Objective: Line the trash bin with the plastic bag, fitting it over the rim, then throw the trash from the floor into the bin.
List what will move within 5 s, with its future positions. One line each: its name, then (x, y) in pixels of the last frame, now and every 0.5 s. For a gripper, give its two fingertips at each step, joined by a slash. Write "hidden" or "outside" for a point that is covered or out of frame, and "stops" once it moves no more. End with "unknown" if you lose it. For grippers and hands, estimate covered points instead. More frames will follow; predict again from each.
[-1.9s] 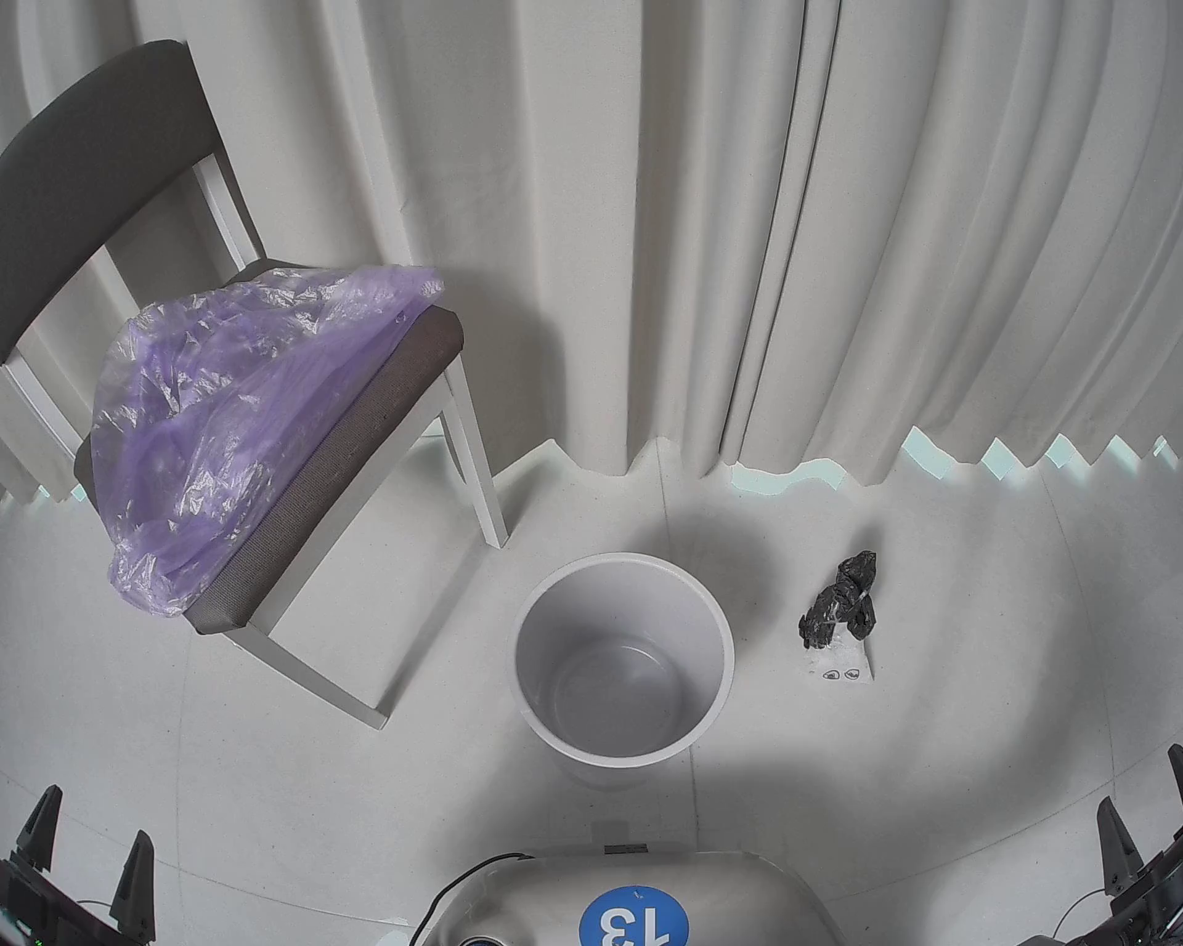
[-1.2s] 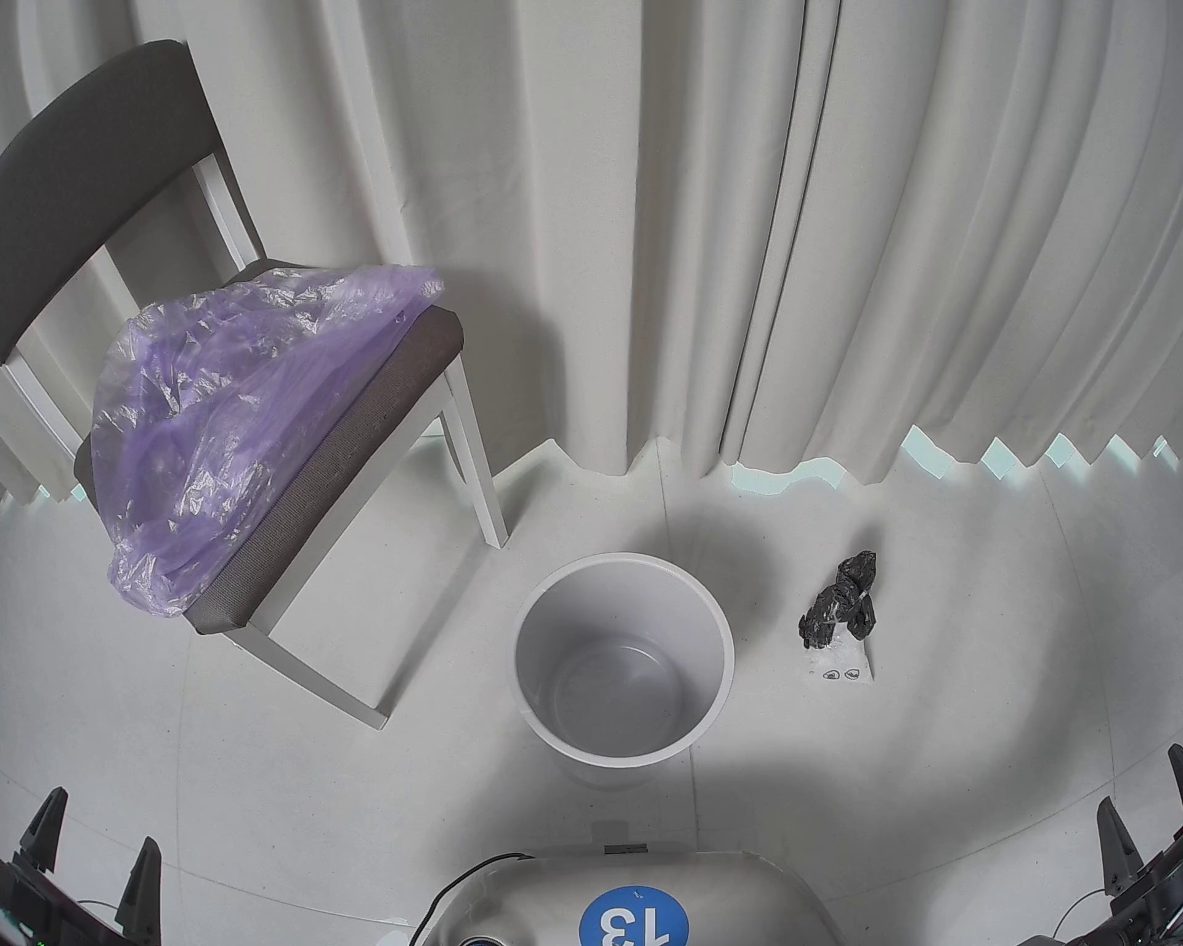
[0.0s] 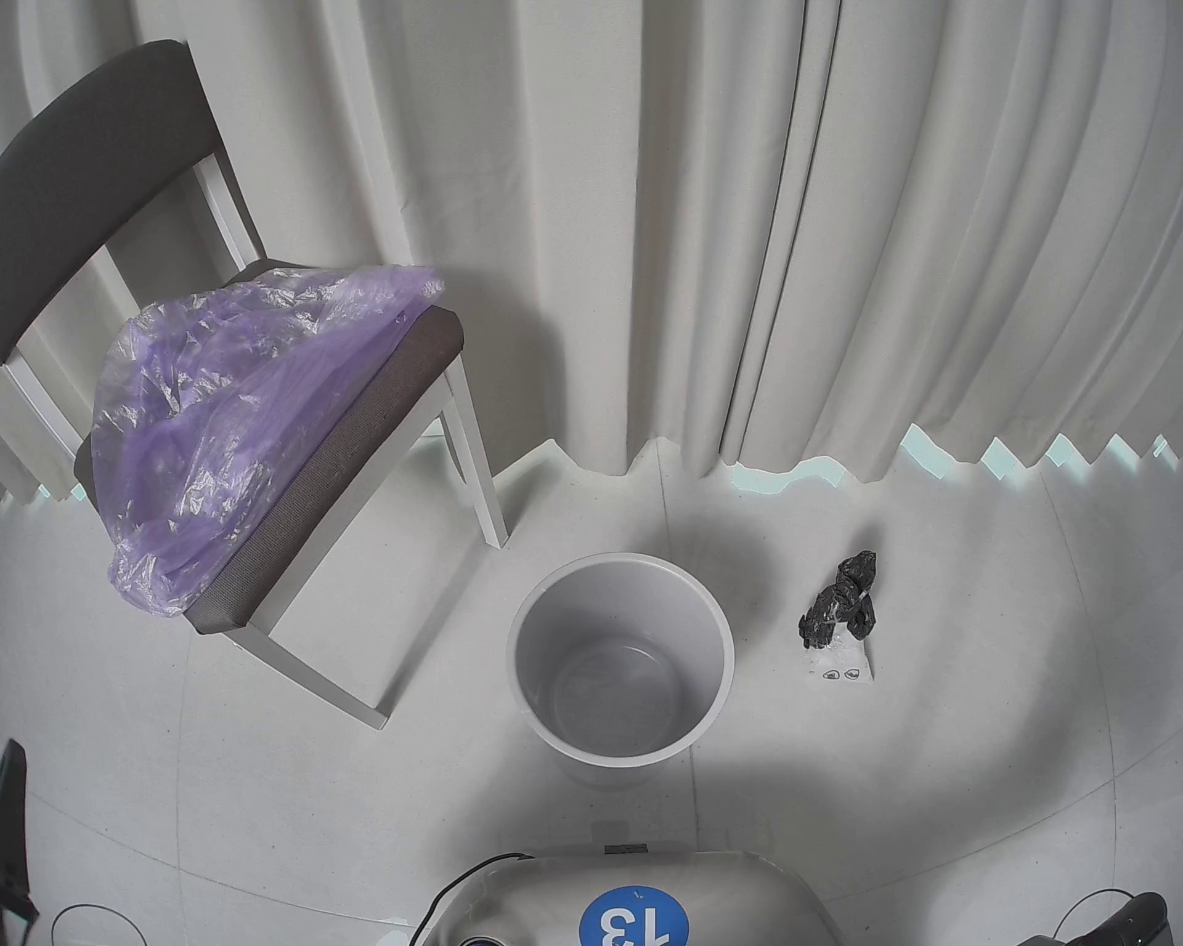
robot's left gripper: outside/(19, 731) (20, 544)/(110, 616) (70, 520)/(153, 586) (109, 518)/(188, 581) (112, 497)/(188, 556) (82, 441)/(161, 498) (86, 481)/(165, 541) (88, 509)/(165, 572) (88, 485)/(163, 547) (65, 434)/(143, 490) (57, 436)/(135, 490)
robot's right gripper: outside outside outside (1182, 532)/outside (1178, 530)/outside (1177, 529)/outside (1177, 530)/outside (1175, 535)/outside (1169, 540)/outside stops

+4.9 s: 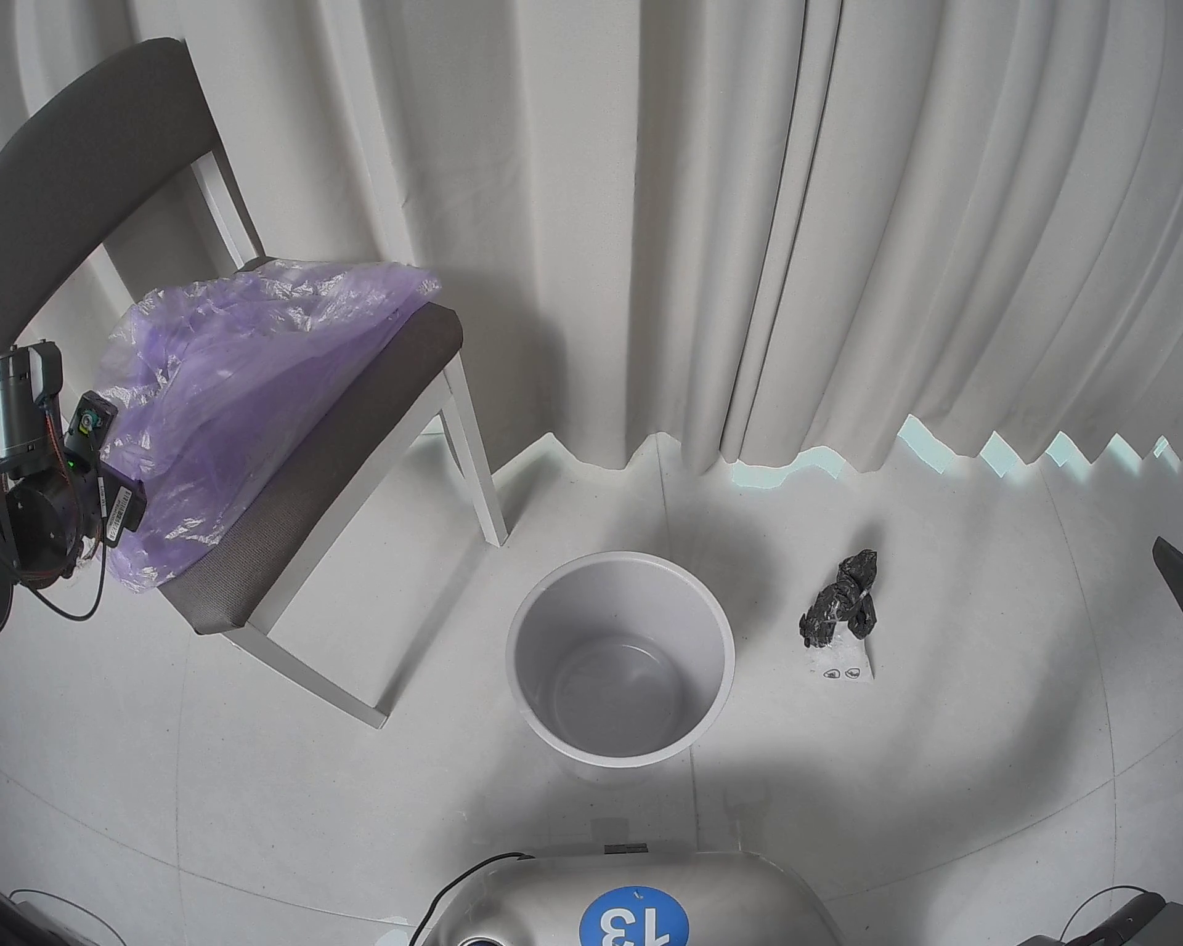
purple plastic bag: (233, 397) (231, 396) (228, 394) (227, 391) (233, 381) (249, 350) (279, 311) (315, 275) (351, 238) (408, 250) (420, 286)
robot's left gripper: (57, 435)/(135, 490) (91, 470)/(96, 473) (91, 464)/(95, 466) (91, 453)/(96, 455) (81, 387)/(86, 388) (129, 269)/(135, 270) (156, 159)/(162, 160) (213, 64)/(220, 65) (251, 58)/(258, 59) (290, 46)/(298, 47) (251, 47)/(260, 47)
robot's right gripper: (1164, 544)/outside (1161, 547)/outside (1168, 518)/outside (1168, 439)/outside (1078, 319)/(1123, 326) (959, 361)/(1028, 367) (884, 426)/(962, 424) (808, 481)/(893, 466) (756, 531)/(847, 502) (739, 537)/(832, 509) (739, 534)/(832, 510)

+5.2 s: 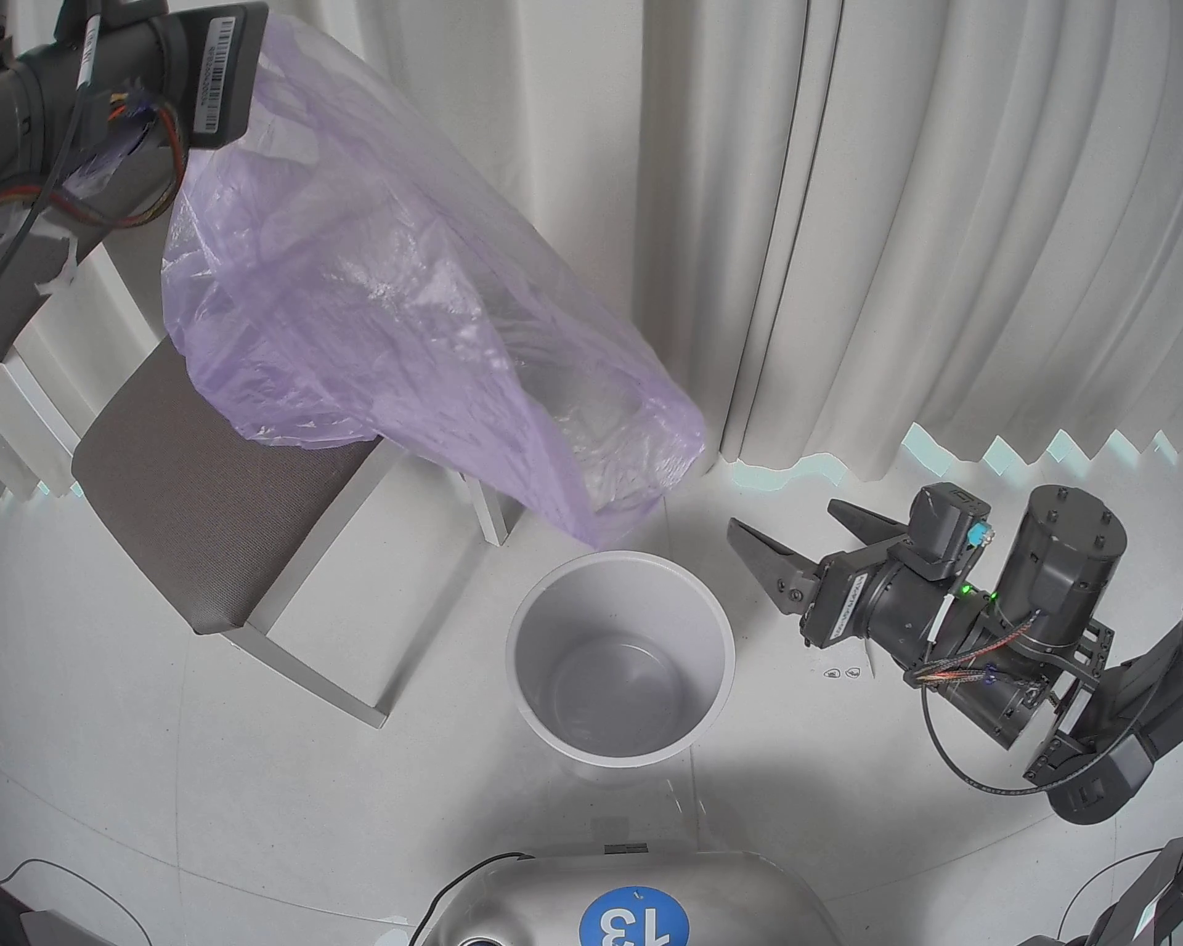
purple plastic bag: (407, 301) (364, 351) (364, 375) (384, 366) (403, 357) (398, 337) (390, 334) (386, 339) stops
robot's left gripper: (254, 38)/(262, 38) (267, 28)/(276, 28) (262, 35)/(271, 35) (254, 46)/(263, 46) (246, 53)/(255, 53) (242, 57)/(251, 57) (240, 63)/(249, 63) (233, 67)/(242, 67) (235, 68)/(243, 68) stops
robot's right gripper: (730, 522)/(826, 508) (663, 594)/(763, 571) (588, 681)/(693, 628) (582, 636)/(686, 599) (607, 553)/(708, 544) (646, 502)/(742, 505) (646, 472)/(735, 495) (640, 467)/(725, 499) (627, 484)/(702, 529) stops

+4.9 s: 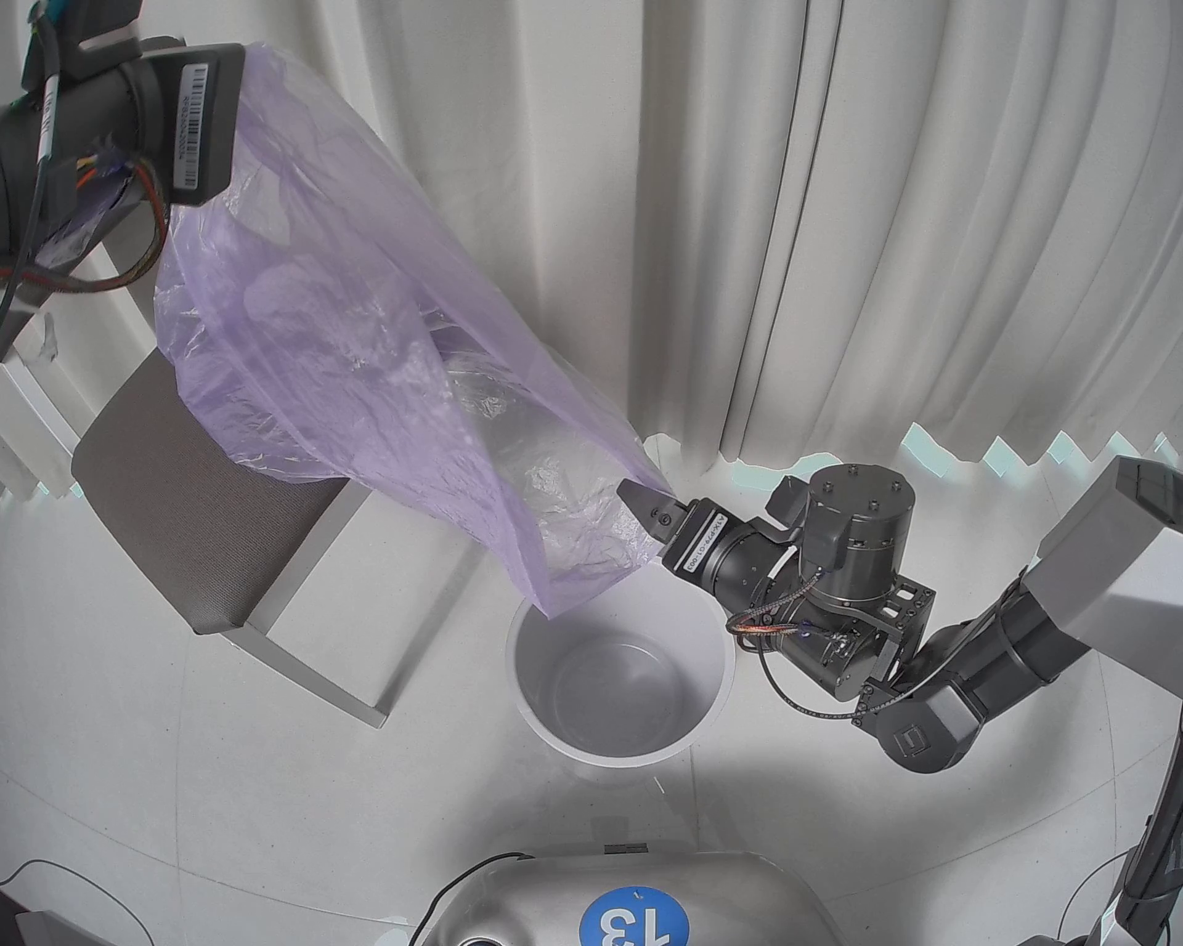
purple plastic bag: (386, 340) (405, 360) (427, 413) (449, 464) (470, 514) (523, 584) (582, 647) (637, 652) (670, 666) (658, 685) (652, 685)
robot's left gripper: (242, 71)/(251, 71) (251, 99)/(260, 100) (250, 167)/(258, 169) (222, 276)/(229, 281) (246, 333)/(252, 339) (257, 466)/(263, 472) (343, 534)/(349, 540) (499, 562)/(505, 567) (633, 567)/(640, 571) (640, 580)/(647, 585) (637, 602)/(644, 605)
robot's right gripper: (625, 485)/(699, 532) (656, 509)/(660, 511) (677, 494)/(681, 496) (727, 538)/(731, 538) (776, 588)/(780, 587) (834, 600)/(838, 598) (848, 593)/(852, 591) (827, 575)/(831, 573) (737, 576)/(742, 574) (688, 592)/(692, 590) (704, 569)/(709, 567)

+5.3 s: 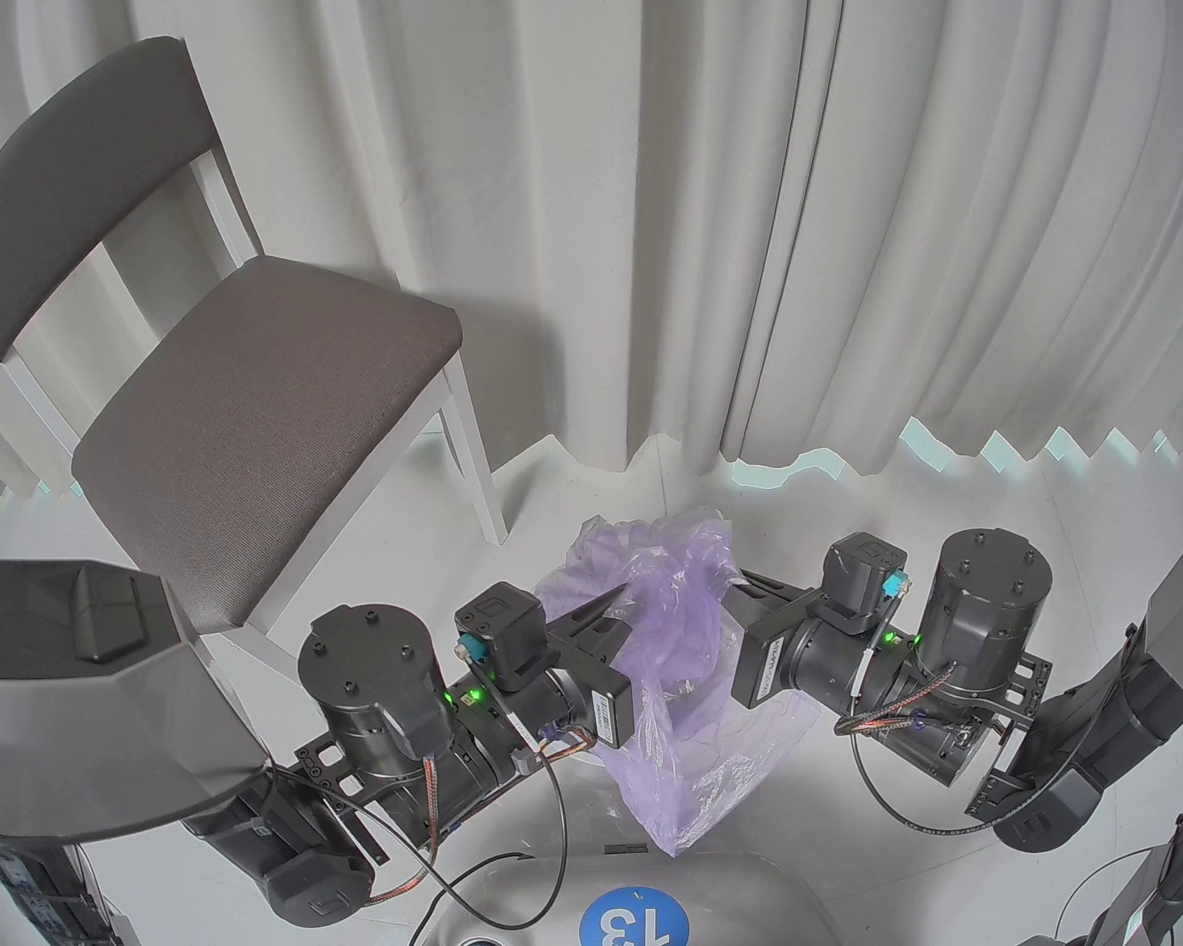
purple plastic bag: (673, 673) (673, 676) (676, 682) (697, 701) (725, 717) (670, 691) (632, 673) (613, 664) (611, 665) (620, 666) (635, 664)
robot's left gripper: (641, 599)/(647, 602) (655, 627)/(661, 631) (661, 652)/(667, 655) (682, 658)/(688, 662) (676, 642)/(682, 646) (618, 583)/(623, 585) (563, 563)/(569, 565) (542, 550)/(547, 552) (550, 552)/(555, 554) (558, 569)/(563, 571) (550, 565)/(555, 567)
robot's right gripper: (710, 577)/(715, 575) (721, 591)/(726, 589) (734, 620)/(738, 617) (750, 628)/(755, 625) (746, 615)/(750, 612) (716, 592)/(721, 590) (726, 566)/(730, 565) (669, 630)/(673, 629) (694, 615)/(699, 614) (730, 601)/(734, 600) (790, 593)/(794, 592)

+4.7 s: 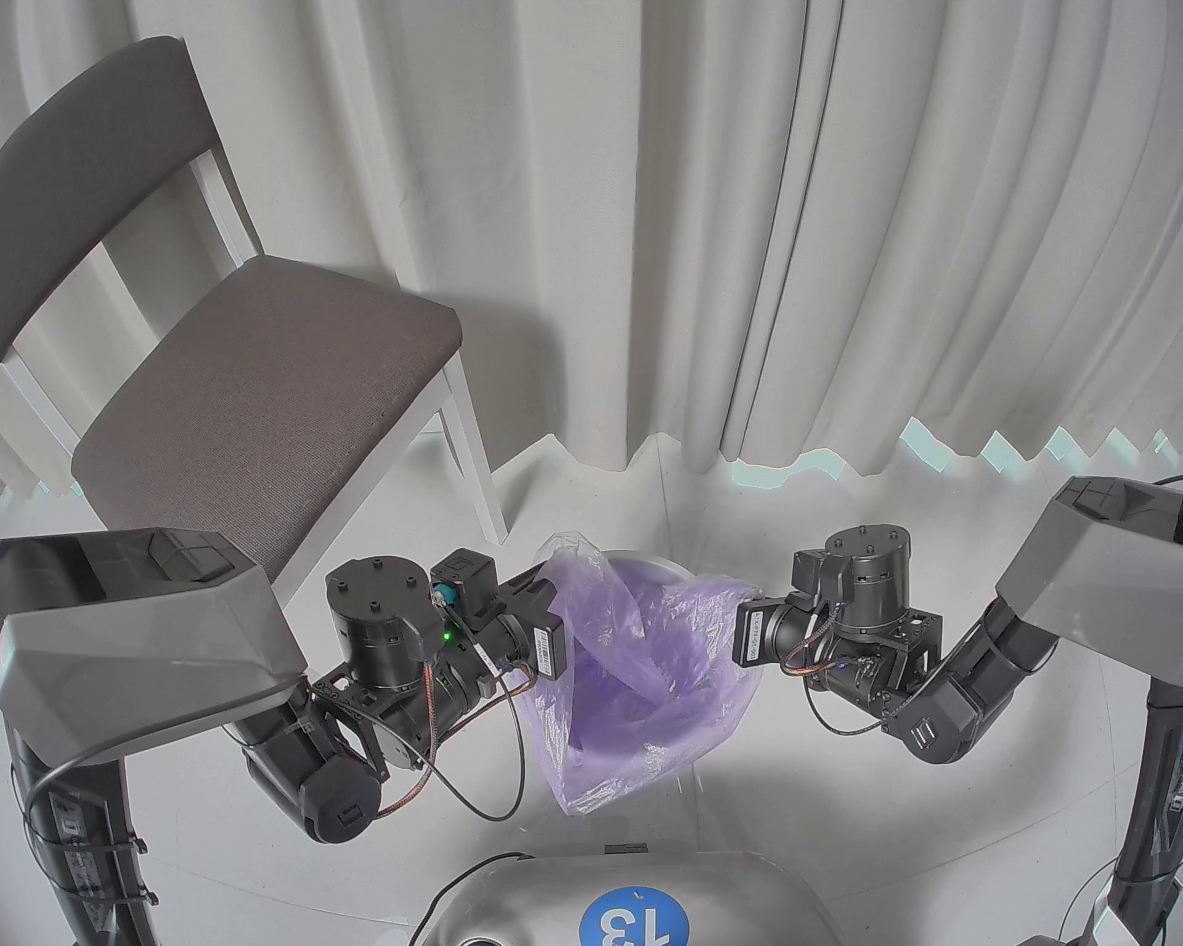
purple plastic bag: (627, 667) (640, 662) (637, 687) (628, 709) (624, 702) (621, 689) (620, 681) (622, 697) (625, 713) (626, 723) (619, 690)
robot's left gripper: (558, 572)/(564, 574) (541, 582)/(546, 584) (500, 630)/(504, 632) (473, 661)/(478, 664) (473, 669)/(477, 672) (472, 597)/(477, 599) (467, 616)/(472, 618) (460, 650)/(464, 654) (453, 712)/(457, 717) (457, 703)/(460, 707) (462, 627)/(467, 629)
robot's right gripper: (745, 598)/(748, 598) (808, 585)/(812, 585) (816, 619)/(820, 617) (803, 684)/(806, 682) (791, 689)/(795, 687) (783, 608)/(787, 607) (808, 629)/(812, 628) (836, 659)/(840, 656) (834, 695)/(838, 692) (815, 702)/(819, 699) (796, 622)/(800, 620)

